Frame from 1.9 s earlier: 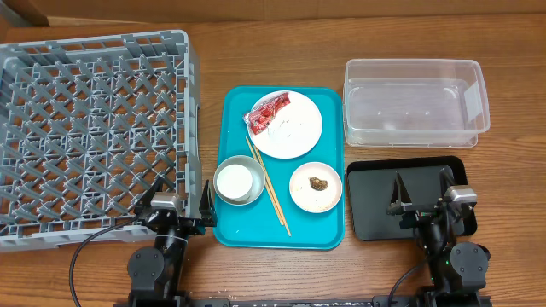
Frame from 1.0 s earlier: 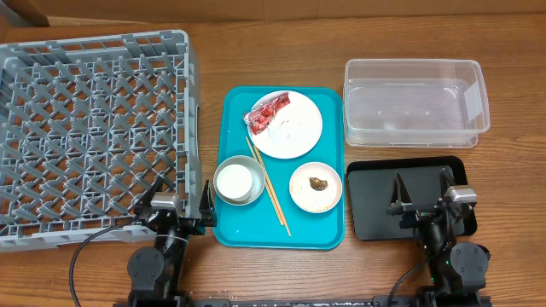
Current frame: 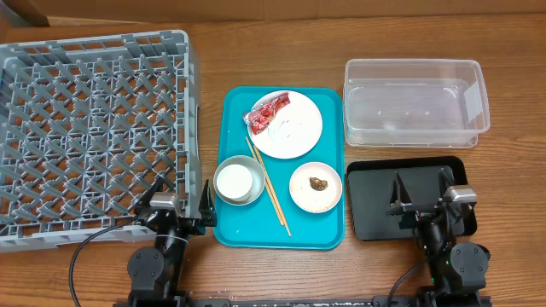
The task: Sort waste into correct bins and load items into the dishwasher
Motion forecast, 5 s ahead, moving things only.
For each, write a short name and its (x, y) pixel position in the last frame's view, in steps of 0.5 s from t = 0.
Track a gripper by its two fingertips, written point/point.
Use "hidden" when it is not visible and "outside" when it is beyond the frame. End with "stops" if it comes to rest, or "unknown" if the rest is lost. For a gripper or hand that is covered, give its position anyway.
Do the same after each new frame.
crumpled white napkin: (288, 125) (288, 125) (288, 125) (288, 125) (288, 125) (315, 108) (342, 90) hidden hidden (380, 102) (380, 102)
robot's left gripper: (163, 180)/(207, 182) (155, 188)/(201, 188) (147, 192)/(194, 188) (144, 187)/(193, 182) stops
robot's right gripper: (396, 174)/(440, 172) (403, 166)/(449, 167) (379, 128)/(420, 130) (333, 101)/(368, 98) (276, 118)/(315, 109) (279, 141)/(309, 139) (302, 121)/(302, 121) (360, 88)/(385, 95) (279, 97)/(305, 80) (257, 121)/(275, 93) (249, 118)/(264, 92)

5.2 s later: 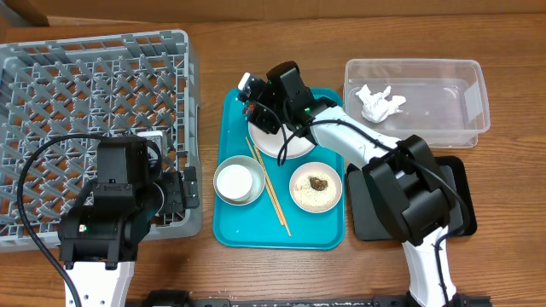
red wrapper: (265, 110) (287, 122) (356, 120) (401, 122) stops
pink bowl: (316, 187) (316, 187) (316, 187) (316, 187) (316, 187) (316, 187) (318, 184) (336, 173) (369, 178) (396, 177) (401, 173)
white rice: (316, 191) (316, 191) (316, 191) (316, 191) (316, 191) (316, 191) (319, 188) (337, 178) (374, 183) (395, 211) (402, 206)
brown food scrap: (318, 183) (318, 183) (318, 183) (318, 183) hidden hidden hidden hidden (375, 181) (410, 201) (424, 206)
robot's right gripper: (251, 117)/(263, 98) (272, 106)/(272, 106) (386, 67)/(389, 68) (399, 78)/(419, 84) (332, 150)/(355, 146) (287, 194)/(304, 188) (297, 199)/(299, 198) (323, 162)/(323, 162) (361, 165)/(361, 165) (405, 164)/(405, 164) (416, 161)/(416, 161)

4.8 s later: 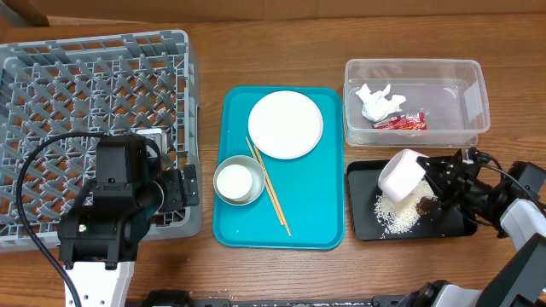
pink bowl: (402, 175) (399, 171) (379, 166) (334, 134) (306, 124) (279, 117) (273, 115) stops
white cup: (235, 182) (235, 182) (235, 182) (235, 182) (235, 182) (235, 182) (236, 183) (273, 129) (274, 112) (270, 119) (270, 119)
robot's left gripper: (144, 181)/(193, 176) (144, 181)/(193, 176) (144, 181)/(193, 176) (144, 181)/(193, 176) (144, 180)/(193, 176) (144, 180)/(193, 175) (144, 180)/(193, 175) (155, 173)/(202, 169) (240, 120)/(263, 134) (266, 112)/(272, 143) (276, 120)/(280, 138)
robot's right gripper: (416, 161)/(416, 161) (413, 158)/(413, 158) (384, 156)/(384, 156) (320, 136)/(320, 136) (288, 134)/(288, 134) (271, 139)/(286, 133) (242, 190)/(257, 183) (283, 126)/(283, 126) (289, 115)/(290, 115) (282, 122)/(282, 123) (281, 123)/(281, 123)

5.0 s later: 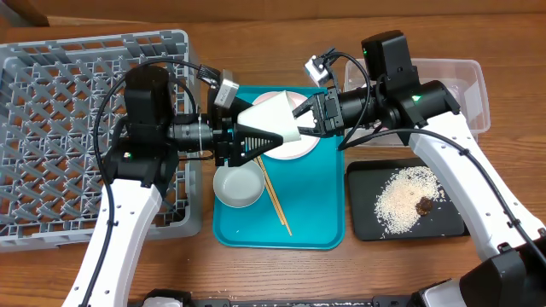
white cup: (270, 119) (226, 118) (158, 151) (116, 177) (119, 180) (119, 179) hidden hidden (119, 178) stops
grey bowl: (239, 182) (239, 182) (239, 182) (239, 182) (239, 182) (240, 179) (223, 155) (190, 115) (149, 101) (133, 98) (114, 111)
wooden chopstick: (272, 191) (272, 191) (272, 191) (272, 191) (273, 191) (273, 191) (283, 182) (294, 171) stops
robot's left gripper: (276, 120)/(280, 138) (231, 124)/(247, 128) (97, 186)/(119, 169) (101, 199)/(135, 171) (162, 144)/(204, 135) (249, 175)/(279, 182) (264, 184)/(264, 184) (213, 112)/(213, 112) (158, 101)/(158, 101) (133, 100)/(133, 100) (104, 124)/(104, 117)
robot's right gripper: (281, 123)/(281, 123) (321, 123)/(336, 130) (397, 124)/(419, 131) (399, 131)/(421, 138) (425, 128)/(458, 143) stops

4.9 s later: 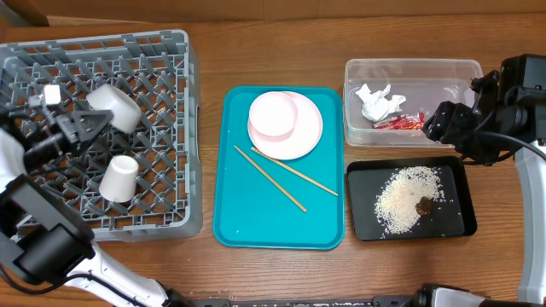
pink bowl: (273, 115) (273, 115) (271, 114) (269, 113) (267, 112) (176, 69) (142, 77) (135, 95) stops
grey bowl: (114, 108) (114, 123) stops
wooden chopstick: (294, 171) (294, 171) (294, 172) (293, 172) (293, 172) (293, 172) (293, 172) (293, 172) (293, 172) (293, 172) (289, 186)
robot's left gripper: (112, 114)/(113, 112) (101, 130)/(106, 113) (226, 93)/(261, 106) (280, 127)/(296, 137) (281, 123)/(282, 123) (173, 56)/(173, 56) (138, 74)/(138, 73) (85, 92)/(97, 73) (204, 131)/(245, 118) (257, 192)/(293, 185) (271, 192)/(271, 192)
robot's right gripper: (424, 131)/(457, 146) (423, 134)/(456, 149) (437, 139)/(475, 157) (437, 140)/(476, 158) (437, 141)/(476, 159) stops

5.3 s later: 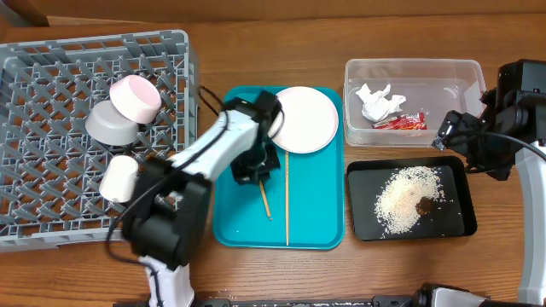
pale pink plate: (300, 120) (300, 120) (300, 120) (300, 120) (300, 120) (300, 120) (300, 120) (293, 121) (278, 124) (230, 109) (181, 102)
wooden chopstick: (258, 174) (169, 130) hidden hidden hidden hidden hidden hidden hidden hidden hidden
wooden chopstick: (287, 197) (287, 197) (287, 197) (287, 197) (261, 188) (173, 140) hidden hidden hidden hidden hidden
robot's left gripper: (259, 181)/(259, 181) (172, 138)/(172, 138) (224, 149)/(251, 147) (276, 192)/(295, 193) (262, 188)/(263, 188) (171, 131)/(173, 130) (217, 122)/(239, 122) (298, 148)/(320, 165) (298, 166)/(298, 166) (246, 90)/(246, 90) (185, 90)/(191, 86)

